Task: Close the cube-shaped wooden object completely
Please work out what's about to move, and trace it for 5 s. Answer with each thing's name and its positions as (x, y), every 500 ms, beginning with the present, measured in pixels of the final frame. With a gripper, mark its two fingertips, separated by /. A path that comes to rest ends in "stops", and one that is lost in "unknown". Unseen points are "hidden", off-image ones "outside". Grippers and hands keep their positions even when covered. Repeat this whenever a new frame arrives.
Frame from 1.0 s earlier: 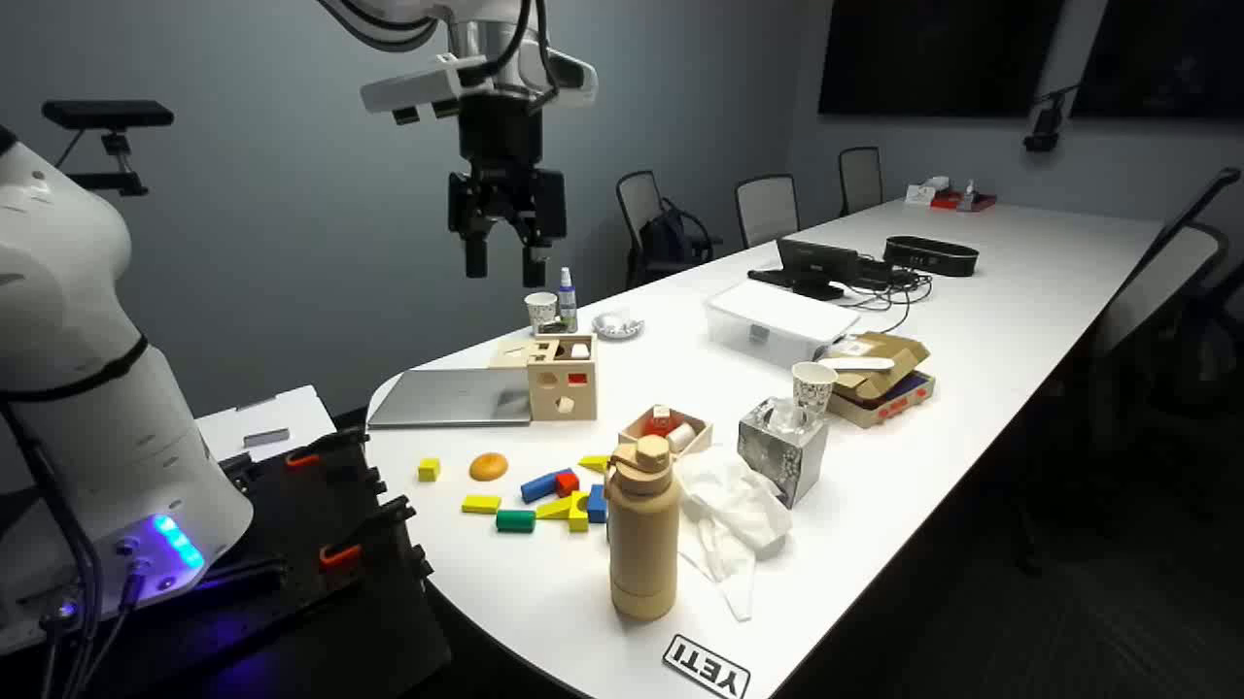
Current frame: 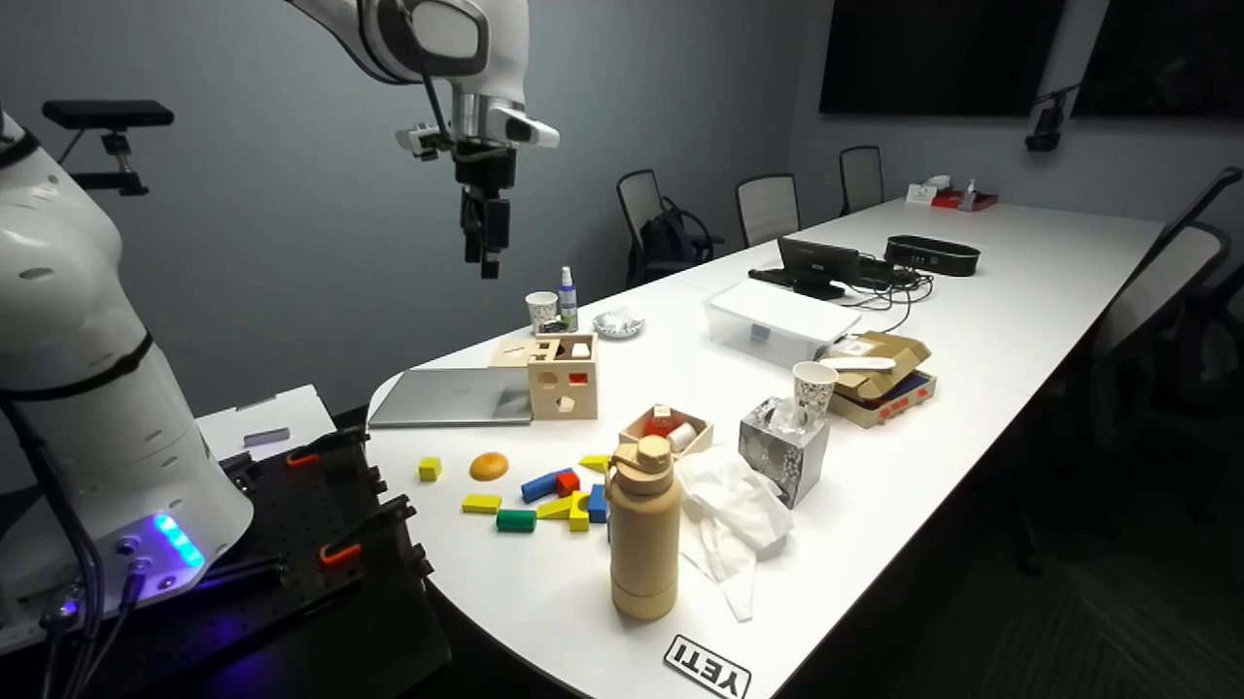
wooden shape sorter box: (564, 379) (564, 379) (564, 379) (564, 379) (565, 379) (572, 379) (585, 383) (597, 387) (605, 390) stops
wooden lid with shape cutouts: (525, 351) (525, 351) (525, 351) (525, 351) (527, 351) (536, 352) (549, 355) (566, 358) (589, 361) (605, 361) (610, 361)
robot gripper: (472, 262)/(490, 278) (479, 293)/(489, 308) (481, 321)/(484, 335) (474, 339)/(472, 353) (475, 353)/(472, 367) (485, 358)/(486, 373) (493, 360)/(498, 375) (507, 365)/(515, 378) (529, 377)/(544, 382) (545, 374)/(568, 373) (544, 360)/(571, 349)

